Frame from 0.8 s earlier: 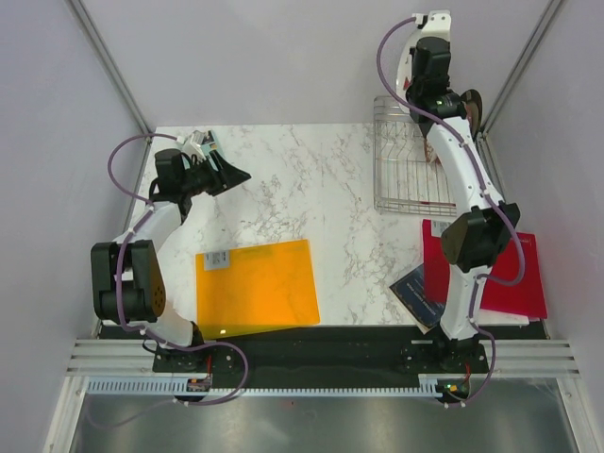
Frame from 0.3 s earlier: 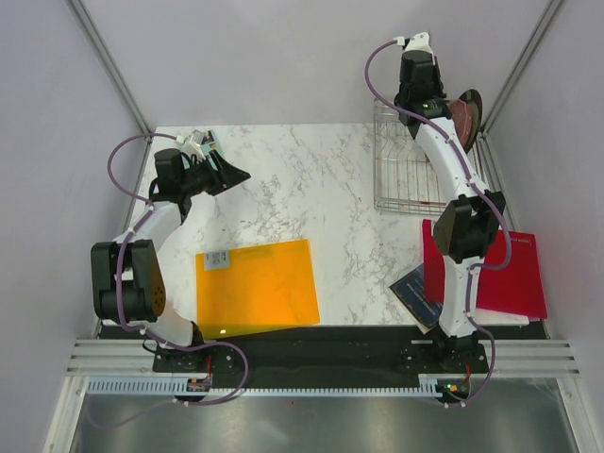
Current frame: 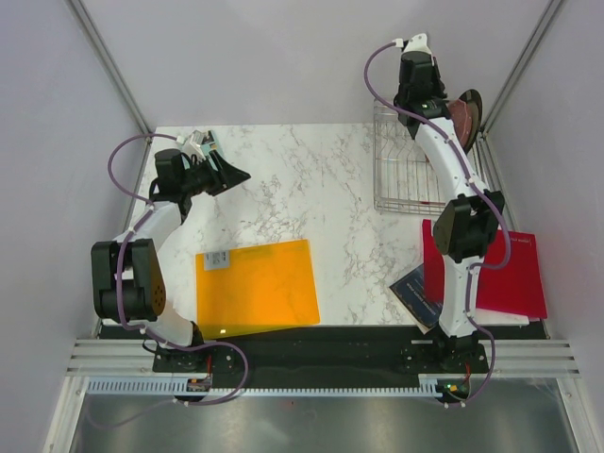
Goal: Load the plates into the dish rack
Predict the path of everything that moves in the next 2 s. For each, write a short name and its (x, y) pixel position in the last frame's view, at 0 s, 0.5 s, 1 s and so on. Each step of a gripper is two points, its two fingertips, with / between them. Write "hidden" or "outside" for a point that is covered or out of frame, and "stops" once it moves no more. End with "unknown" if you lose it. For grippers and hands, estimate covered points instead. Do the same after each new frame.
robot's left gripper: (240, 179)/(249, 175) (240, 180)/(249, 175) (241, 184)/(250, 179) (238, 182)/(254, 173) (233, 141)/(256, 146)
robot's right gripper: (441, 85)/(441, 85) (431, 102)/(431, 102) (426, 113)/(426, 113) (407, 105)/(433, 96) (417, 97)/(457, 90)

